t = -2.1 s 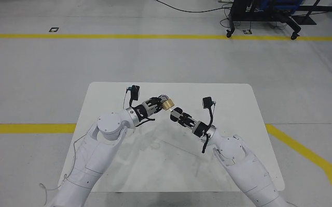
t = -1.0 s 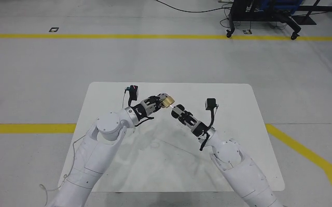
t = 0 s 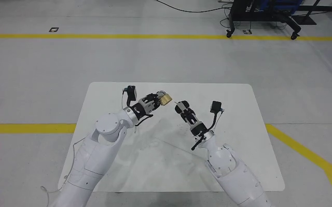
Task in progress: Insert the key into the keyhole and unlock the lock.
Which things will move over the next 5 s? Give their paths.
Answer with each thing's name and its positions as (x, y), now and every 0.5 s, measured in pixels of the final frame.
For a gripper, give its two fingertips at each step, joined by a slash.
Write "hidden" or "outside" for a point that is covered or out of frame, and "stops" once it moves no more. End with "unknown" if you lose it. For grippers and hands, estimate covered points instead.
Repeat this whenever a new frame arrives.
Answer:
brass padlock: (164, 98) (164, 98) (164, 99) (164, 100) (165, 100) (165, 101) (165, 101) (165, 101) (167, 102) (167, 104) (167, 107)
small silver key: (177, 104) (174, 106) (171, 108) (168, 110) (172, 111) (171, 109) (171, 109) (170, 110) (171, 111) (172, 114) (173, 122)
robot's left gripper: (166, 93)/(166, 93) (165, 93)/(165, 93) (166, 96)/(166, 96) (165, 95)/(165, 95) (167, 95)/(167, 95) (167, 95)/(167, 95) (167, 96)/(167, 96) (166, 96)/(166, 96) (168, 98)/(168, 98) (169, 98)/(169, 98) (170, 102)/(170, 102)
robot's right gripper: (178, 102)/(179, 102) (178, 101)/(178, 101) (172, 104)/(172, 104) (168, 110)/(168, 110) (172, 110)/(172, 110) (171, 108)/(171, 108) (169, 108)/(169, 108) (169, 111)/(169, 111) (169, 110)/(169, 110) (169, 115)/(169, 115) (172, 121)/(172, 122)

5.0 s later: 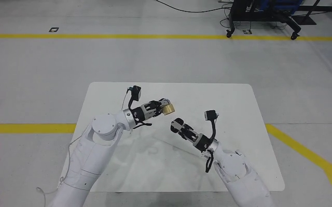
small silver key: (173, 122) (173, 119) (173, 116) (172, 117) (175, 114) (173, 112) (171, 110) (172, 113) (173, 114) (173, 113) (170, 110)
robot's left gripper: (170, 102)/(170, 102) (171, 103)/(171, 103) (171, 103)/(171, 103) (172, 104)/(172, 104) (172, 105)/(172, 105) (169, 103)/(169, 103) (165, 99)/(165, 99) (166, 104)/(166, 104) (174, 111)/(174, 111) (173, 109)/(173, 109) (169, 104)/(169, 103)
robot's right gripper: (172, 121)/(172, 122) (169, 118)/(169, 118) (171, 117)/(171, 117) (171, 117)/(171, 117) (174, 113)/(174, 113) (175, 110)/(176, 117) (184, 107)/(183, 116) (194, 99)/(184, 108) (191, 100)/(177, 107) (173, 109)/(173, 109) (175, 105)/(175, 105)

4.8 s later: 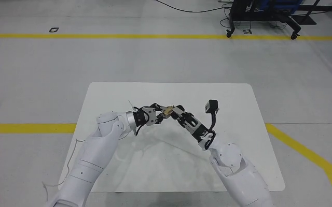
brass padlock: (167, 111) (162, 102) (165, 100) (165, 101) (166, 101) (169, 101) (172, 103) (174, 105) (180, 121) (183, 131) (185, 129)
small silver key: (172, 112) (167, 106) (169, 107) (170, 108) (170, 109) (174, 107) (179, 109) (181, 111) (186, 128) (187, 138) (188, 137)
robot's left gripper: (173, 108)/(172, 108) (165, 98)/(165, 97) (167, 95)/(167, 95) (168, 96)/(168, 96) (169, 96)/(169, 96) (171, 97)/(171, 97) (169, 95)/(169, 94) (171, 97)/(171, 97) (181, 119)/(181, 119) (183, 126)/(183, 126) (175, 126)/(189, 125)
robot's right gripper: (173, 107)/(173, 108) (182, 102)/(174, 110) (185, 102)/(166, 127) (174, 103)/(165, 116) (169, 110)/(169, 110) (173, 105)/(172, 105) (178, 104)/(178, 104) (216, 91)/(192, 113) (243, 87)/(207, 109) stops

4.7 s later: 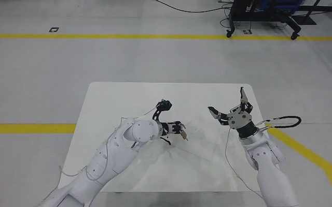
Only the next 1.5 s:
brass padlock: (183, 132) (186, 128) (188, 125) (188, 126)
small silver key: (187, 139) (189, 135) (191, 133) (191, 133)
robot's left gripper: (183, 127)/(184, 127) (170, 124)/(190, 123) (169, 122)/(190, 121) (162, 98)/(186, 105)
robot's right gripper: (243, 87)/(207, 109) (243, 87)/(207, 109) (243, 87)/(207, 109) (281, 78)/(232, 93)

